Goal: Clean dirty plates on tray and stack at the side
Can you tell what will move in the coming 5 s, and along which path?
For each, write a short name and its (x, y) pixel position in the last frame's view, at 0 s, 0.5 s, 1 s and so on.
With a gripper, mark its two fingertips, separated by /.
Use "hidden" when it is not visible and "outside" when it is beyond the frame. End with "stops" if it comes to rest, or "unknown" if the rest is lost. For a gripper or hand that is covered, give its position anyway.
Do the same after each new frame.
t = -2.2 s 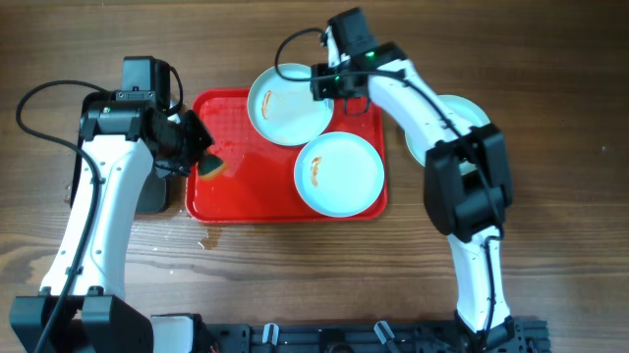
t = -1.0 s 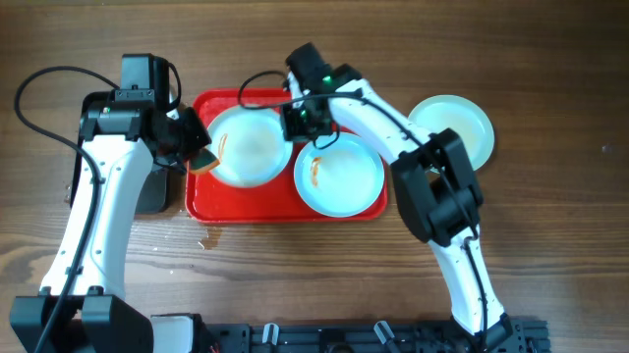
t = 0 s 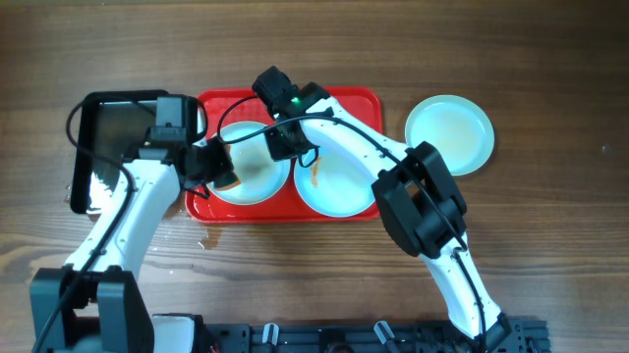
light blue plate: (247, 163) (243, 172) stops
orange and green sponge: (225, 180) (234, 177) (242, 185) (226, 188) (226, 181) (243, 168) (211, 183) (232, 156) (237, 165) (215, 180) (228, 178)
robot's left gripper: (219, 167)/(219, 167) (228, 166)/(228, 166) (237, 177)/(237, 177) (196, 183)/(196, 182) (225, 166)/(225, 166) (240, 157)/(240, 157) (194, 173)/(194, 173) (222, 145)/(223, 144) (240, 152)/(240, 152) (195, 186)/(195, 186) (219, 161)/(219, 161)
robot's right gripper: (286, 151)/(286, 151) (280, 158)/(281, 158) (281, 159)/(281, 159) (277, 162)/(278, 162) (277, 162)/(278, 162) (282, 158)/(283, 158) stops

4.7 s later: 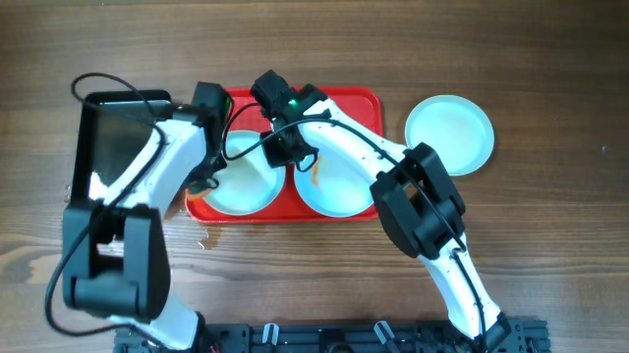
light blue plate: (241, 173) (241, 172) (240, 172) (240, 172) (248, 161) (271, 113) (290, 74) (303, 62) (294, 80) (311, 92) (438, 54)
orange and green sponge: (200, 188) (248, 171) (228, 179) (208, 186) (205, 187) (225, 186) (227, 192) stops
robot's left gripper: (187, 178)/(187, 178) (236, 161)/(236, 161) (234, 181)/(234, 181) (196, 189)/(196, 189) (190, 173)/(190, 173) (219, 173)/(219, 173) (219, 178)/(219, 178) stops
robot's right gripper: (282, 160)/(282, 160) (283, 159)/(283, 159) (283, 159)/(283, 159) (278, 162)/(279, 162) (287, 156)/(287, 156) (315, 81)/(315, 81) (322, 52)/(322, 52) (326, 35)/(327, 34) (311, 59)/(311, 59) (329, 86)/(329, 86) (502, 60)/(502, 60)

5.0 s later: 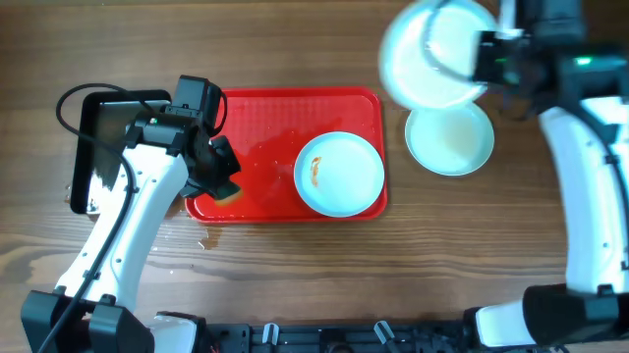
light blue plate: (438, 54) (453, 111) (448, 135) stops
robot's right gripper: (502, 60)/(502, 60) (498, 123)/(499, 123) (463, 119)/(476, 126) (363, 163)/(392, 164) (369, 172)/(384, 173) (375, 175)/(389, 176) (381, 178)/(388, 179) (380, 181)/(386, 182) (379, 182)/(385, 183) (379, 170)/(386, 171) (382, 178)/(385, 178)

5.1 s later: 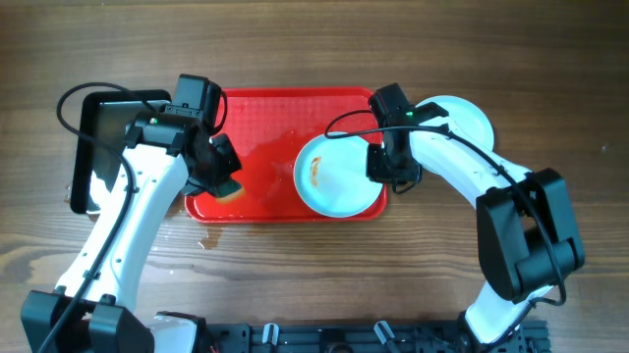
light blue plate: (339, 174) (339, 174) (335, 175) (309, 169) (282, 164) (279, 160) (277, 163) (277, 162) (274, 162) (270, 169) (271, 169)
orange and green sponge: (229, 191) (229, 191) (229, 191) (230, 187) (231, 182) (243, 176) (269, 176) (283, 173) (247, 174) (234, 165) (274, 158)
robot's left gripper: (221, 176)/(221, 176) (221, 176)/(221, 176) (221, 176)/(221, 176) (221, 176)/(221, 176) (223, 168)/(223, 168) (239, 162)/(239, 162) (270, 164)/(270, 164) (280, 165)/(280, 165) (234, 164)/(235, 164) (224, 154)/(224, 154) (266, 148)/(266, 148)
robot's right gripper: (382, 179)/(385, 179) (381, 179)/(385, 179) (378, 179)/(380, 179) (333, 165)/(338, 166) (299, 161)/(319, 164) (320, 162)/(320, 162) (319, 161)/(319, 161) (319, 161)/(319, 161) (317, 161)/(317, 161) stops

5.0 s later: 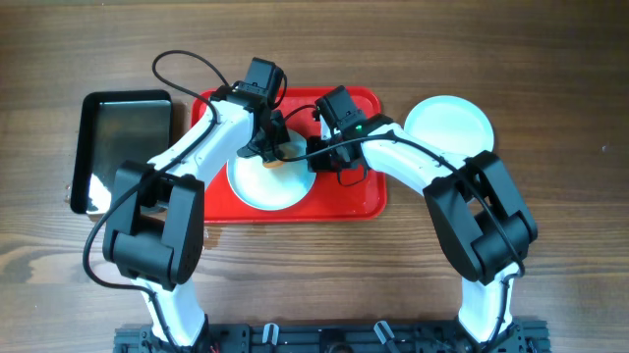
light blue plate: (271, 169) (271, 168) (269, 169) (276, 170) (302, 156) (335, 131) (342, 95) (349, 93) (350, 104) (355, 133) (455, 90)
orange and green sponge: (274, 158) (276, 163) (251, 172) (235, 174) (236, 176) (239, 185) (237, 185) (237, 185) (239, 186) (243, 187) (245, 187)
robot's left gripper: (266, 148)/(266, 148) (276, 162)/(276, 162) (233, 163)/(233, 163) (192, 168)/(192, 168) (226, 168)/(226, 168) (228, 173)/(229, 173) (227, 173)/(227, 173) (227, 173)/(227, 173) (226, 176)/(226, 176) (232, 174)/(232, 174) (235, 175)/(235, 175)
robot's right gripper: (314, 164)/(314, 164) (314, 164)/(314, 164) (313, 164)/(314, 164) (316, 166)/(316, 166) (352, 148)/(352, 148) (377, 114)/(377, 114) (371, 92)/(371, 91) (377, 86)/(378, 85) (369, 108)/(369, 108) (387, 111)/(388, 111) (521, 86)/(522, 87)

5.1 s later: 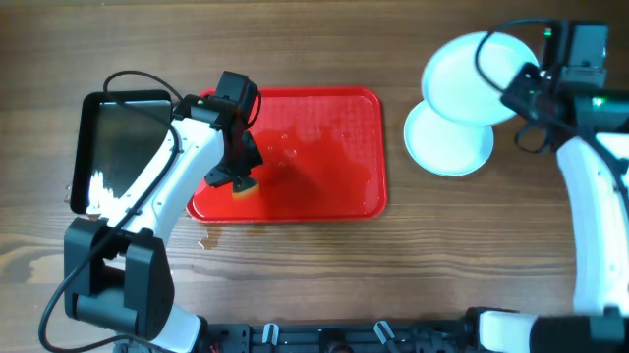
light blue plate: (480, 78) (462, 113) (451, 134) stops
orange and green sponge: (245, 187) (245, 187) (245, 182) (218, 171) (164, 170) (128, 179) stops
robot's left gripper: (235, 175)/(235, 175) (235, 175)/(236, 175) (235, 175)/(236, 175) (210, 155)/(211, 155) (131, 157)/(131, 156) (101, 175)/(128, 144) (124, 155)/(153, 114) (136, 168)/(164, 127) stops
robot's right gripper: (530, 97)/(530, 97) (497, 126)/(498, 126) (486, 128)/(499, 137) (426, 133)/(442, 139) (344, 178)/(365, 179) (317, 198)/(340, 197) (373, 216)/(396, 211) (424, 261)/(471, 251) (424, 259)/(471, 252) (432, 242)/(481, 235) (430, 195)/(479, 181)

